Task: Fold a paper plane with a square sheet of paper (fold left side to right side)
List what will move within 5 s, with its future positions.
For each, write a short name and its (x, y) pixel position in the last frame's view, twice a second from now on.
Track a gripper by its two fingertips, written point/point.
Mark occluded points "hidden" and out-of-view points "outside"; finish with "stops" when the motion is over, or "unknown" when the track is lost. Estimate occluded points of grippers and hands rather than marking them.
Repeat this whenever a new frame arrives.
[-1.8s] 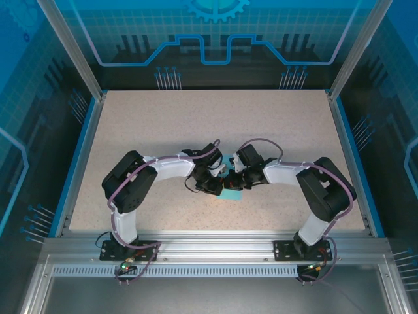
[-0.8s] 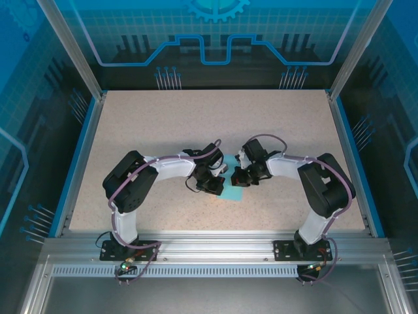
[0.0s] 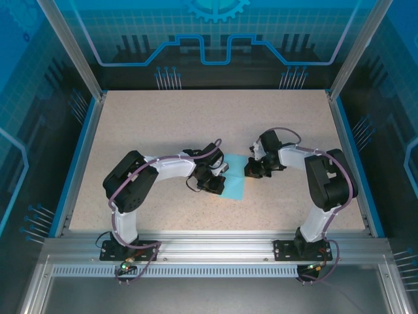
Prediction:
robot's left gripper: (219, 193)/(220, 194) (219, 193)/(220, 194) (219, 194)/(219, 194) (226, 190)/(226, 190) (225, 193)/(225, 193) (217, 197)/(217, 197) (211, 189)/(216, 189) (222, 180)/(228, 180) (223, 180)/(224, 180) (223, 179)/(224, 179) (211, 167)/(223, 166)
robot's right gripper: (246, 175)/(246, 175) (241, 172)/(241, 172) (233, 182)/(233, 182) (233, 182)/(233, 182) (234, 182)/(234, 182) (234, 183)/(234, 183) (234, 171)/(240, 172) (242, 175)/(258, 178) (238, 178)/(250, 182) (230, 177)/(238, 181) (234, 173)/(234, 173)

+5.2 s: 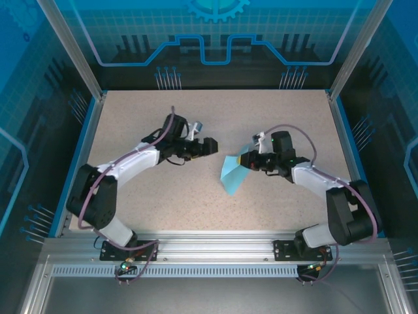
light blue paper sheet: (238, 169) (229, 138) (223, 118) (222, 128) (218, 140) (209, 156) (204, 166) (208, 170) (210, 173) stops
robot's left gripper: (203, 155)/(218, 150) (209, 135)/(217, 129) (218, 130)/(221, 128) (219, 131)/(219, 131) (217, 149)/(217, 149) (202, 164)/(202, 165) (202, 174)/(203, 174) (210, 178)/(217, 179) (214, 171)/(229, 172) (190, 170)/(203, 166) (191, 175)/(203, 171)
robot's right gripper: (238, 161)/(238, 161) (237, 127)/(237, 127) (227, 128)/(227, 128) (227, 128)/(228, 127) (251, 135)/(261, 136) (280, 151)/(301, 159) (281, 154)/(303, 162) (276, 155)/(296, 163) (263, 161)/(279, 167) (229, 160)/(234, 161) (218, 163)/(218, 163)

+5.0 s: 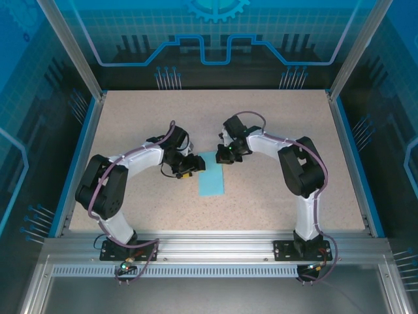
robot's left gripper: (191, 175)/(203, 171) (194, 181)/(205, 176) (197, 182)/(207, 178) (202, 180)/(203, 179) (203, 179)/(203, 179) (204, 181)/(204, 181) (204, 181)/(204, 181) (201, 182)/(205, 179) (200, 167)/(203, 166) (208, 170)/(210, 170) (209, 172)/(210, 172)
robot's right gripper: (218, 163)/(218, 163) (220, 165)/(220, 165) (220, 165)/(220, 165) (219, 165)/(220, 165) (217, 166)/(229, 163) (206, 204)/(220, 188) (203, 198)/(212, 186) (207, 191)/(207, 191) (207, 195)/(207, 195) (208, 195)/(208, 195) (212, 188)/(212, 188)

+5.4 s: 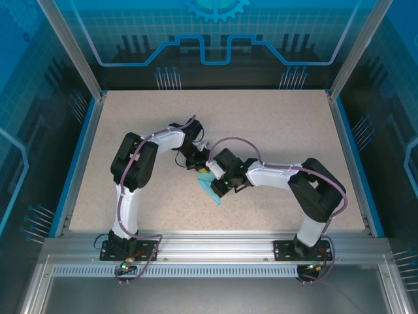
robot's left gripper: (209, 172)/(210, 172) (210, 173)/(210, 173) (210, 173)/(210, 173) (210, 173)/(210, 173) (210, 173)/(212, 173) (201, 160)/(206, 159) (200, 177)/(201, 176) (207, 183)/(208, 183) (205, 187)/(206, 187) stops

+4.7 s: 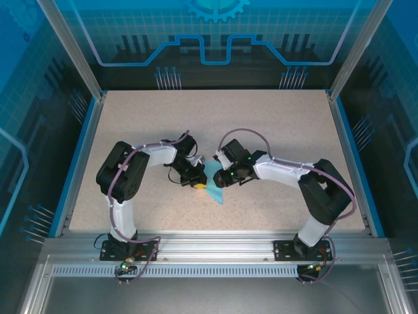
robot's right gripper: (217, 182)/(223, 180) (213, 192)/(213, 192) (210, 194)/(210, 194) (213, 197)/(213, 197) (214, 199)/(214, 199) (223, 207)/(223, 207) (221, 201)/(221, 201) stops

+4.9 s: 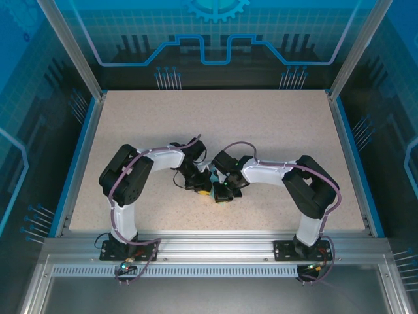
robot's left gripper: (209, 194)/(209, 194) (208, 193)/(208, 193) (202, 189)/(203, 189) (191, 180)/(191, 180) (185, 169)/(195, 168) (188, 183)/(198, 178) (191, 188)/(201, 182) (198, 186)/(206, 182) (204, 179)/(207, 177) stops
robot's right gripper: (219, 202)/(219, 202) (219, 202)/(219, 202) (218, 202)/(218, 202) (220, 203)/(220, 203) (220, 190)/(227, 189) (218, 185)/(225, 183) (221, 184)/(221, 184) (222, 184)/(222, 184) (222, 180)/(231, 176) (213, 198)/(222, 191) (217, 196)/(222, 193)

